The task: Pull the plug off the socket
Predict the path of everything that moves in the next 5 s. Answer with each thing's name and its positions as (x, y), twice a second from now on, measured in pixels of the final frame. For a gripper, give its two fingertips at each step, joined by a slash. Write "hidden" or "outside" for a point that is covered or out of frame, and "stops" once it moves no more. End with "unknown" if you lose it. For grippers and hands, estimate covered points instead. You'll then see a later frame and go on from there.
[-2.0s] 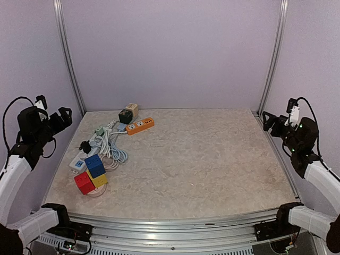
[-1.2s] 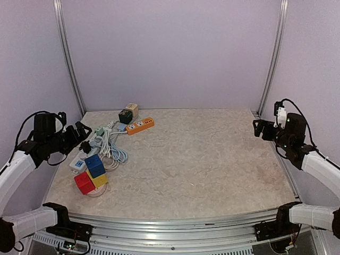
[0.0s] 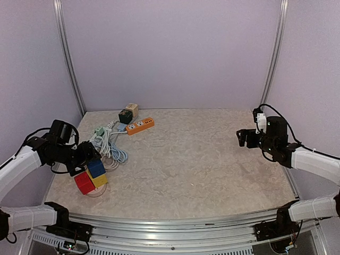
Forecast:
blue cube plug: (95, 166) (95, 166) (94, 166) (95, 167) (107, 167) (131, 159) (153, 150) (166, 144) (170, 142) stops
red cube socket: (84, 183) (84, 183) (84, 182) (85, 182) (95, 179) (118, 171) (140, 161) (152, 157) (156, 159) stops
yellow cube socket: (97, 177) (97, 177) (97, 177) (98, 178) (109, 177) (132, 170) (154, 160) (166, 155) (169, 155) stops
round pink socket: (96, 189) (96, 189) (95, 189) (96, 188) (106, 187) (128, 179) (150, 169) (162, 165) stops
white power strip: (85, 155) (85, 155) (85, 155) (86, 156) (92, 157) (106, 157) (122, 152) (130, 149) stops
orange power strip: (140, 126) (140, 126) (140, 126) (140, 126) (141, 126) (146, 123) (154, 119) (157, 117) stops
robot's left gripper: (85, 169)/(101, 156) (86, 169)/(103, 157) (87, 167)/(101, 158) (87, 167)/(100, 158) (101, 164)/(115, 159) (127, 156)/(141, 151) (154, 144)/(168, 139) (163, 136)/(179, 131) (144, 137)/(158, 131) (136, 159)/(149, 152) (140, 160)/(150, 152)
robot's right gripper: (237, 133)/(255, 132) (236, 134)/(255, 132) (236, 135)/(254, 133) (237, 134)/(255, 132) (237, 134)/(256, 132) (238, 132)/(257, 131) (238, 133)/(257, 132) (237, 133)/(256, 132) (228, 121)/(247, 120) (186, 132)/(205, 127) (167, 140)/(184, 135)

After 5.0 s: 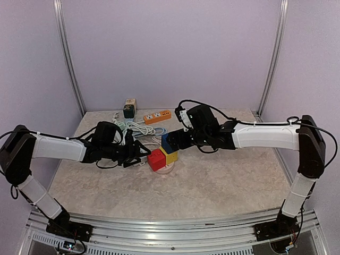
robot's left gripper: (140, 160)/(150, 152) (142, 163)/(150, 156) (145, 162)/(151, 157) (147, 161)/(152, 156) (148, 160)/(153, 156) (149, 160)/(153, 156) (149, 159)/(154, 155) (149, 160)/(155, 155) (139, 143)/(153, 144) (149, 148)/(162, 156) (156, 150)/(169, 159)
robot's right gripper: (166, 140)/(184, 135) (163, 145)/(181, 139) (163, 147)/(179, 141) (165, 147)/(176, 143) (165, 147)/(177, 142) (165, 146)/(177, 142) (168, 145)/(179, 142) (167, 146)/(179, 142) (164, 149)/(176, 145) stops

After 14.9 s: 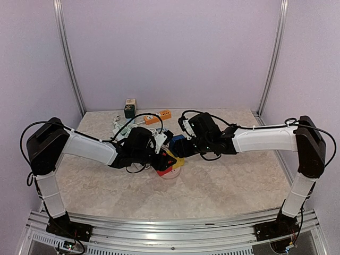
blue cube plug: (178, 145) (178, 146) (179, 145) (180, 144) (187, 143) (207, 140) (226, 138) (232, 142) (232, 146) (231, 147) (224, 142)
robot's right gripper: (174, 148)/(186, 145) (174, 149)/(186, 145) (173, 150)/(186, 144) (174, 149)/(186, 145) (176, 144)/(188, 141) (180, 140)/(192, 137) (216, 134)/(228, 134) (229, 143)/(240, 144) (228, 147)/(239, 148) (225, 147)/(241, 149) (225, 147)/(243, 148)

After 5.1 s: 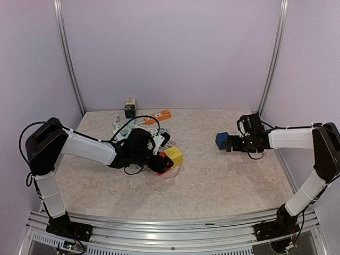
robot's left gripper: (161, 156)/(173, 164) (154, 154)/(167, 163) (152, 157)/(164, 166) (156, 158)/(164, 165) stops
robot's right gripper: (226, 145)/(243, 146) (222, 137)/(240, 138) (201, 140)/(220, 138) (183, 145)/(201, 141) (171, 156)/(187, 149) (171, 161)/(186, 153) (171, 160)/(184, 152) (171, 159)/(181, 153) stops

